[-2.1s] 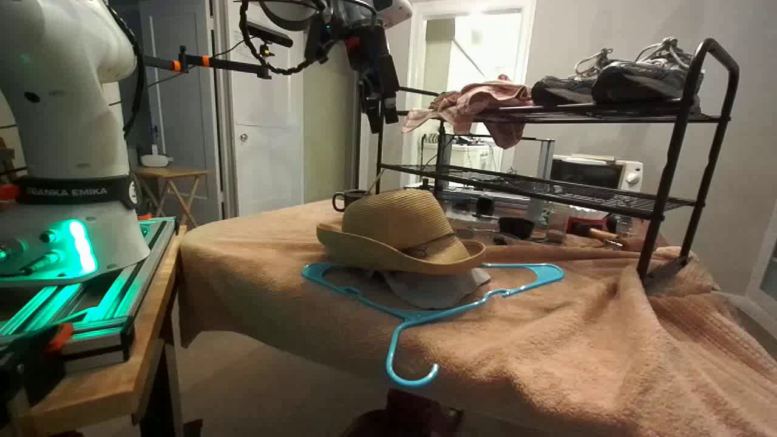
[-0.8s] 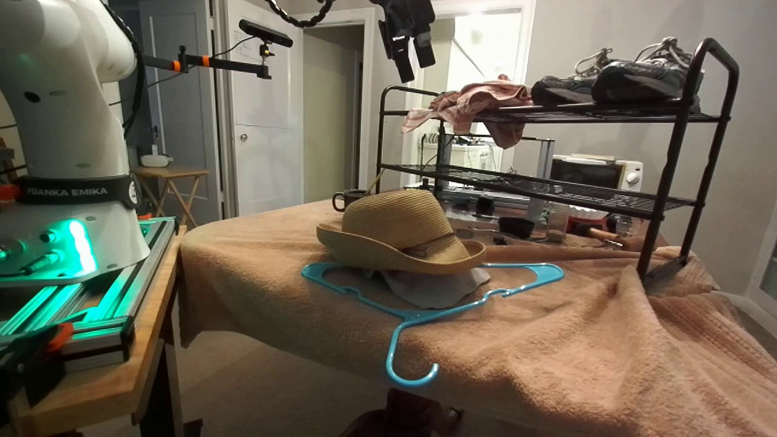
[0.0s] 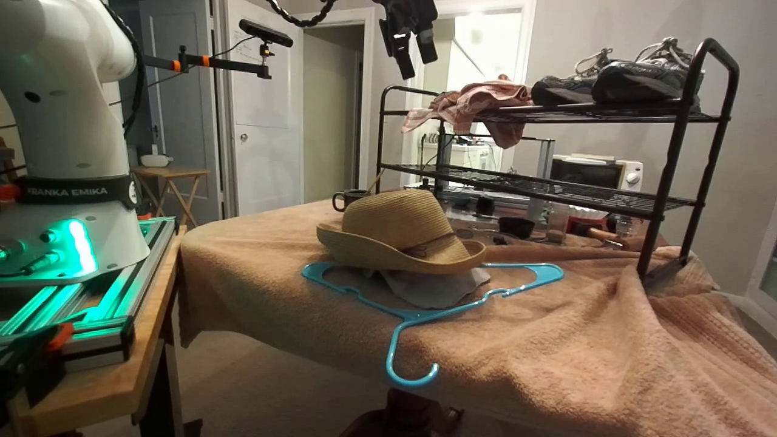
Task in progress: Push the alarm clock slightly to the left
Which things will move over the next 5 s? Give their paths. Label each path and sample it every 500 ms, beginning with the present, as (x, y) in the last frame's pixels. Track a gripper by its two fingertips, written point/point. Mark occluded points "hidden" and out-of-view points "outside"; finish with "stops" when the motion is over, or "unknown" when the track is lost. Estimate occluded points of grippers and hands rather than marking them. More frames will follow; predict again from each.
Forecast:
gripper: (430, 63)/(409, 79) (419, 48)/(400, 64) (429, 28)/(414, 42) (434, 42)/(426, 50) (437, 47)/(431, 54) (439, 47)/(432, 53) (448, 58)/(435, 64) (468, 69)/(453, 75) (478, 85)/(467, 89) (478, 97)/(476, 98) (466, 97)/(466, 97)

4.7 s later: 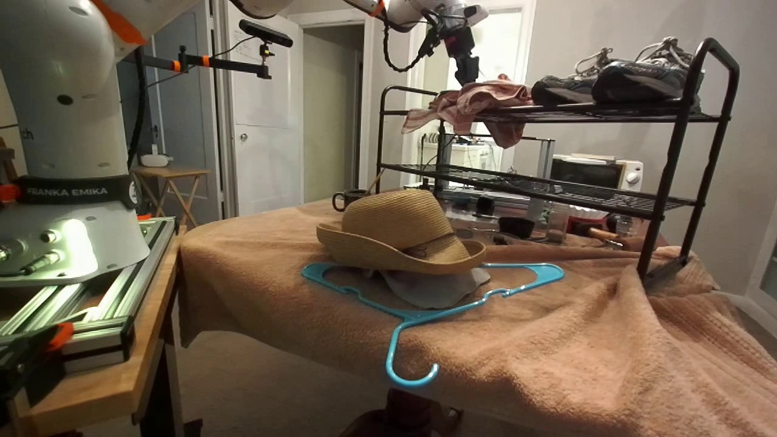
black alarm clock: (446, 102) (435, 102) (425, 102) (415, 102) (409, 103) stops
pink cloth: (475, 108) (473, 108) (470, 108) (466, 108) (456, 109) stops
gripper: (475, 98)/(475, 98) (458, 97)/(458, 97) (445, 103)/(445, 103) (435, 102)/(435, 102) (425, 103)/(425, 103) (430, 99)/(429, 99) (464, 72)/(450, 73) (491, 43)/(463, 48) (495, 46)/(464, 50) (485, 46)/(453, 48) (465, 53)/(434, 55)

